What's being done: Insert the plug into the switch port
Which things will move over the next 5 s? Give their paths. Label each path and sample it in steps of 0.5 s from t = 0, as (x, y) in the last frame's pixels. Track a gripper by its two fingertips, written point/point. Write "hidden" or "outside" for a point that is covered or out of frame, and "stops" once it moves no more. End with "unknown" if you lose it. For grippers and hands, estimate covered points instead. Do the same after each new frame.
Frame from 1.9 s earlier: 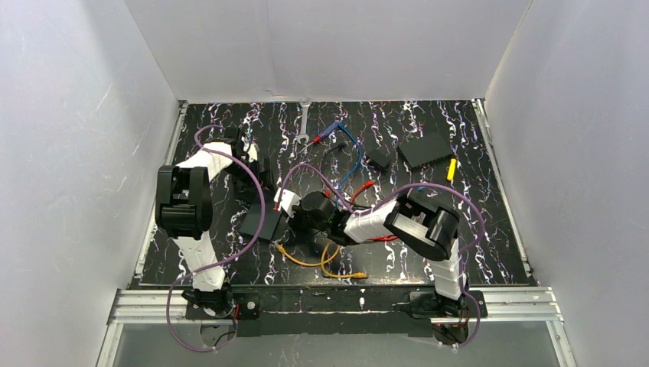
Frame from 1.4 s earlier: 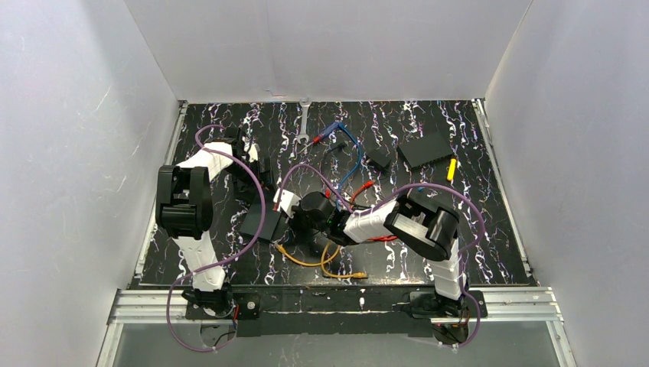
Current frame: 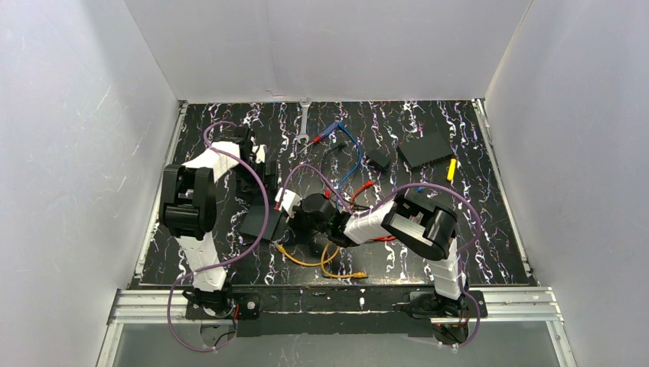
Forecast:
left gripper: (247, 203)/(277, 202) (249, 203)/(279, 203) (250, 203)/(281, 203) (250, 203)/(282, 203) (250, 203)/(282, 203) (250, 203)/(282, 203) (250, 203)/(282, 203) (250, 202)/(281, 202) (250, 202)/(280, 202) (245, 196)/(277, 194) (236, 192)/(266, 189)
right gripper: (290, 221)/(293, 216) (290, 221)/(293, 216) (291, 220)/(294, 215) (291, 220)/(294, 215) (293, 219)/(296, 213) (296, 218)/(299, 211) (298, 217)/(301, 210) (298, 216)/(301, 209) (297, 215)/(300, 208) (296, 212)/(301, 204) (307, 199)/(325, 189)

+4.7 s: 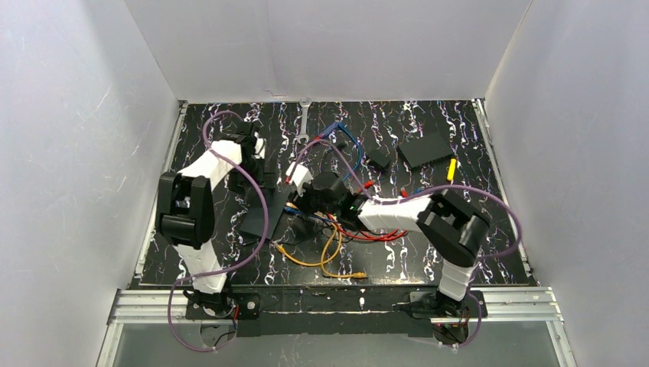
blue ethernet cable: (357, 185) (357, 185) (357, 184) (358, 183) (359, 182) (362, 176) (364, 169) (355, 185) (351, 197) (349, 201) (349, 202)
left gripper: (241, 192)/(274, 188) (231, 192)/(259, 189) (225, 194)/(252, 192) (226, 196)/(252, 194) (226, 198)/(253, 196) (227, 197)/(253, 195) (228, 197)/(253, 195) (232, 197)/(257, 195) (243, 205)/(264, 209) (249, 217)/(264, 226) (246, 218)/(257, 227)
right gripper: (295, 209)/(302, 200) (318, 190)/(345, 180) (335, 175)/(370, 165) (331, 170)/(352, 163) (328, 165)/(333, 161) (344, 160)/(349, 157) (360, 155)/(365, 153) (356, 170)/(361, 167) (352, 181)/(355, 178) (349, 186)/(352, 182) (349, 188)/(352, 184)

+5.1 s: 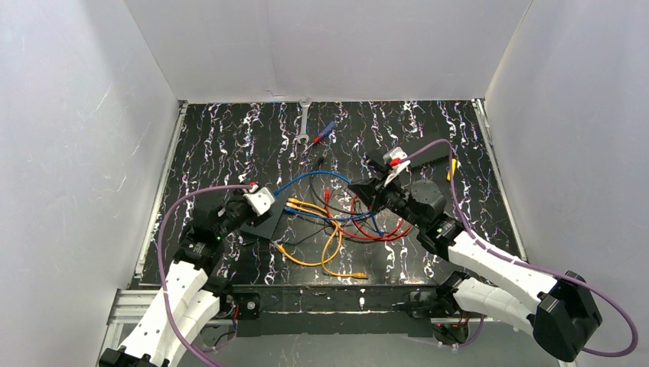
blue ethernet cable: (349, 203) (349, 203) (349, 203) (350, 203) (352, 205) (355, 210) stops
left gripper: (244, 217)/(255, 226) (245, 212)/(255, 222) (246, 208)/(256, 218) (264, 201)/(263, 214) (279, 203)/(275, 212) (291, 209)/(288, 213) (297, 212)/(294, 215) (298, 213)/(295, 217) (298, 214)/(295, 217) (297, 214)/(293, 217) (273, 204)/(282, 217)
right gripper: (349, 189)/(352, 185) (348, 190)/(353, 184) (348, 191)/(354, 182) (336, 198)/(345, 177) (323, 205)/(326, 180) (312, 209)/(308, 189) (307, 210)/(305, 197) (305, 209)/(303, 203) (305, 209)/(303, 204) (303, 209)/(302, 204) (300, 202)/(299, 198)

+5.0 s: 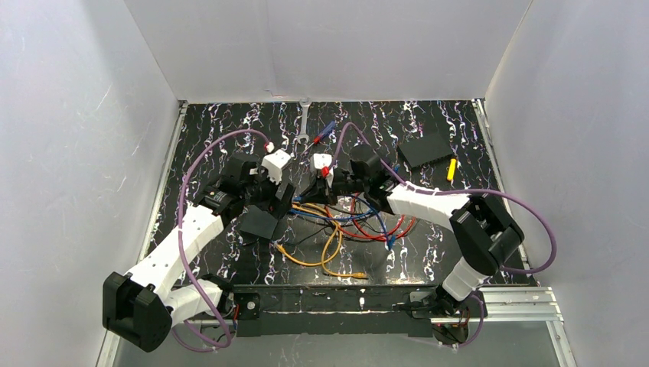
blue ethernet cable: (355, 215) (360, 221) (359, 229) (355, 244) (353, 249) (351, 252) stops
left gripper: (271, 204)/(281, 217) (250, 199)/(274, 202) (242, 199)/(270, 194) (244, 204)/(273, 198) (245, 206)/(274, 200) stops
right gripper: (300, 202)/(299, 198) (302, 203)/(301, 199) (295, 210)/(295, 206) (291, 220)/(292, 215) stops

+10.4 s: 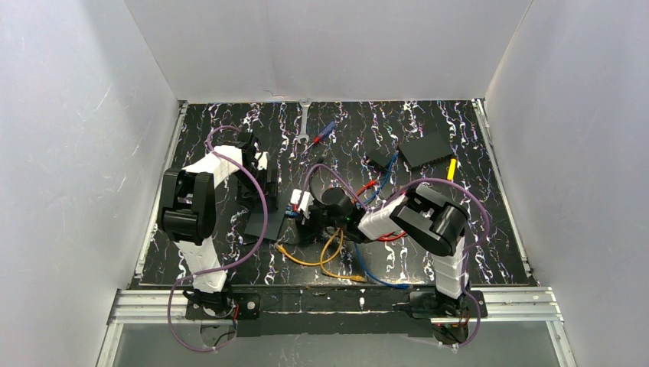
red ethernet cable: (369, 220) (369, 220) (369, 220) (369, 220) (369, 220) (369, 220) (369, 220) (369, 220) (369, 220) (370, 213) (373, 200)
left gripper: (247, 205)/(277, 208) (247, 205)/(277, 208) (247, 205)/(277, 208) (246, 204)/(276, 206) (244, 203)/(274, 204) (237, 199)/(267, 197) (224, 192)/(251, 189) (223, 207)/(247, 202) (224, 213)/(249, 209) stops
right gripper: (297, 223)/(299, 218) (296, 221)/(298, 216) (295, 221)/(297, 216) (293, 220)/(296, 215) (291, 220)/(294, 215) (290, 222)/(295, 212) (308, 204)/(325, 186) (320, 199)/(338, 187) (321, 200)/(331, 194) (323, 196)/(328, 193) (328, 187)/(333, 183)

